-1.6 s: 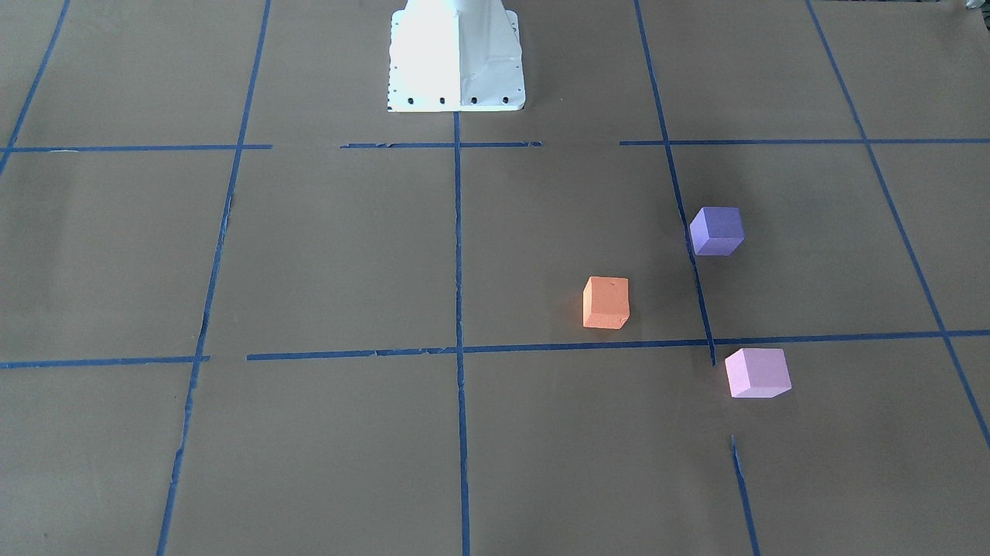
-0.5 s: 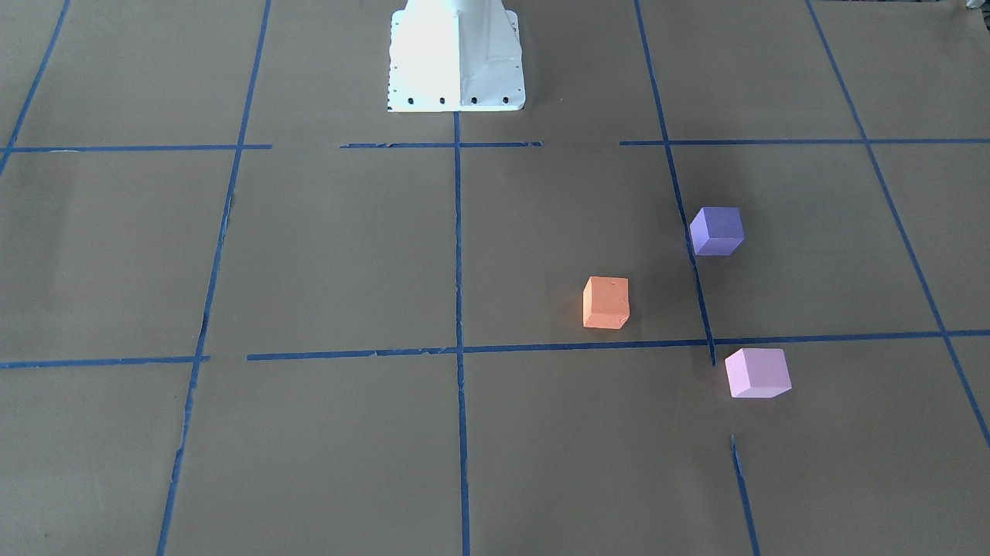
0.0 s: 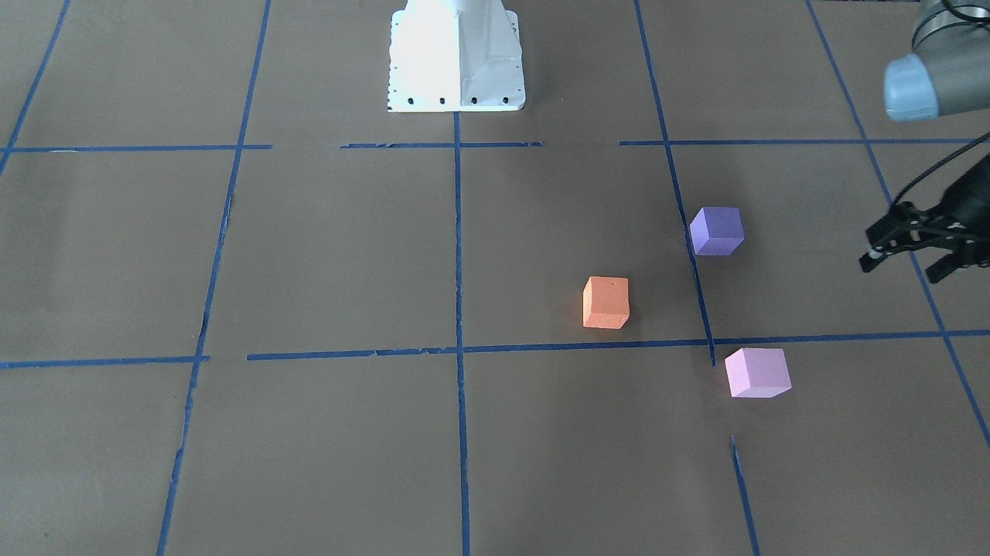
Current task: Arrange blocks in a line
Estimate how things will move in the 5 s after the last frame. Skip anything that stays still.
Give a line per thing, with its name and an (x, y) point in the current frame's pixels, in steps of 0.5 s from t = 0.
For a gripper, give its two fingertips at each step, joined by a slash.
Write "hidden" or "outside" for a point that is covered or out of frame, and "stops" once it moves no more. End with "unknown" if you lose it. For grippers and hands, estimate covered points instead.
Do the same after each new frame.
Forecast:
orange block: (606, 303) (606, 303) (606, 303) (606, 303) (606, 303) (606, 303) (611, 302) (623, 299) (659, 297) (723, 296) (766, 297)
robot's left gripper: (929, 280)/(866, 268) (694, 278)/(635, 268) (634, 268)/(578, 258) (635, 281)/(580, 274) (634, 295)/(580, 289) (632, 308)/(581, 303) (624, 316)/(580, 312) (619, 313)/(586, 310) (686, 308)/(650, 308) (766, 303)/(731, 302) (777, 312)/(744, 311)

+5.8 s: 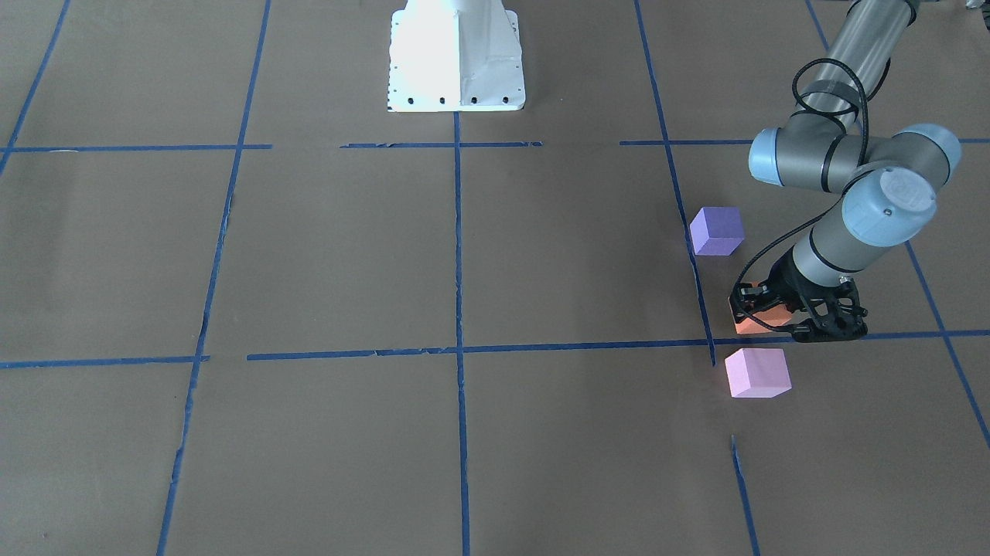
orange block: (761, 309) (737, 300) stops
robot's left gripper: (766, 320)/(735, 321) (740, 312)/(710, 313) (736, 309)/(706, 309) (740, 307)/(710, 308) (749, 305)/(709, 305) (758, 304)/(707, 303) (789, 288)/(736, 287) (833, 281)/(776, 281) outside/(961, 293) outside outside

